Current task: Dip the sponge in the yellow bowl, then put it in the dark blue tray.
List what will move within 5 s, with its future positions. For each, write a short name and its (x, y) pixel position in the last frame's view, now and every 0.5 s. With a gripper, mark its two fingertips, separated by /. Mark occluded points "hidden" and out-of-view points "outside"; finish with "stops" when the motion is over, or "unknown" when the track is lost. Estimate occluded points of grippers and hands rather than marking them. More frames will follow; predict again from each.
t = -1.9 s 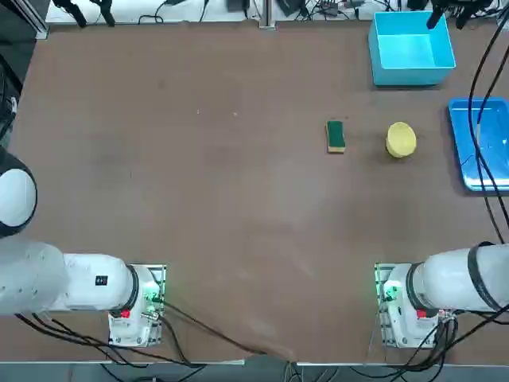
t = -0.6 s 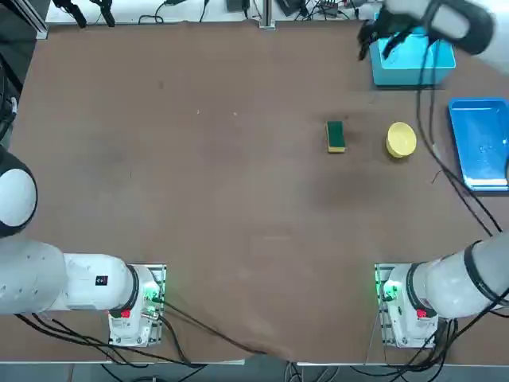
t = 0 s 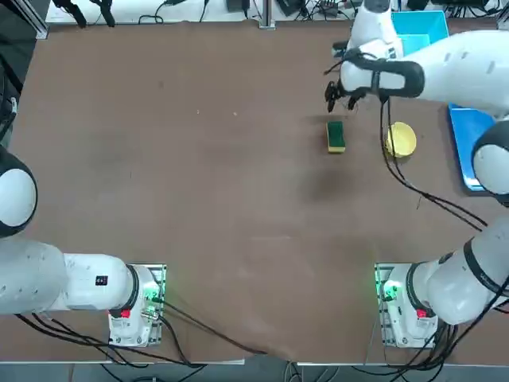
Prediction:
green and yellow sponge: (336, 136) (336, 136) (336, 136) (336, 136) (337, 136) (342, 132) (370, 125) (401, 125) (408, 131) (407, 137) (405, 138)
right gripper: (329, 111)/(350, 109) (328, 126)/(348, 124) (327, 133)/(347, 132) (326, 140)/(346, 138) (327, 142)/(345, 140) (332, 139)/(349, 137) (358, 133)/(377, 131) (388, 134)/(407, 131) (395, 140)/(414, 136) (395, 145)/(413, 141) (393, 146)/(411, 141)

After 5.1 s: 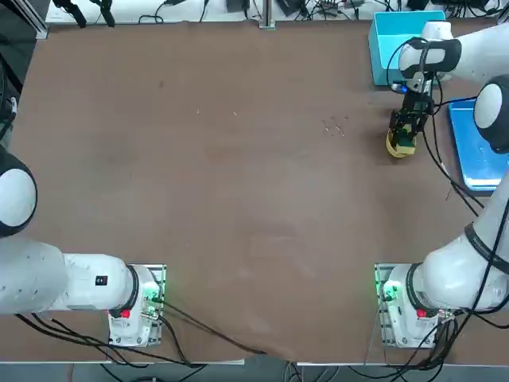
green and yellow sponge: (405, 138) (404, 138) (404, 137) (407, 132) (413, 127) (413, 127) (413, 127) (411, 130) (410, 133) (419, 131) (445, 129)
right gripper: (393, 146)/(410, 141) (393, 147)/(411, 142) (393, 146)/(411, 141) (394, 142)/(414, 136) (399, 138)/(418, 131) (399, 138)/(418, 131) (399, 139)/(418, 132) (398, 141)/(417, 134) (398, 142)/(417, 136) (406, 139)/(425, 134) (432, 135)/(451, 131)

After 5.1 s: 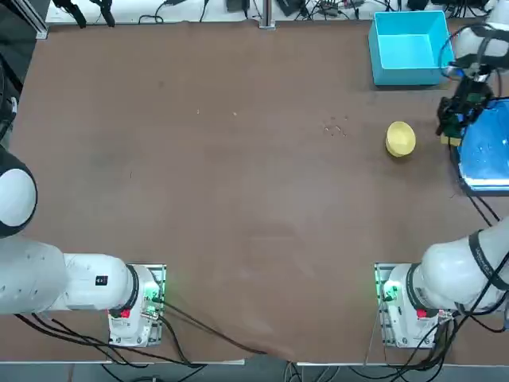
green and yellow sponge: (452, 128) (491, 135) (497, 140) (492, 144) (490, 147) stops
right gripper: (438, 134)/(458, 131) (478, 140)/(497, 137) (484, 146)/(503, 143) (481, 150)/(499, 146) (478, 149)/(500, 148) (482, 123)/(503, 123) (488, 89)/(507, 89) (491, 72)/(507, 72) outside outside (438, 22)/(468, 19)

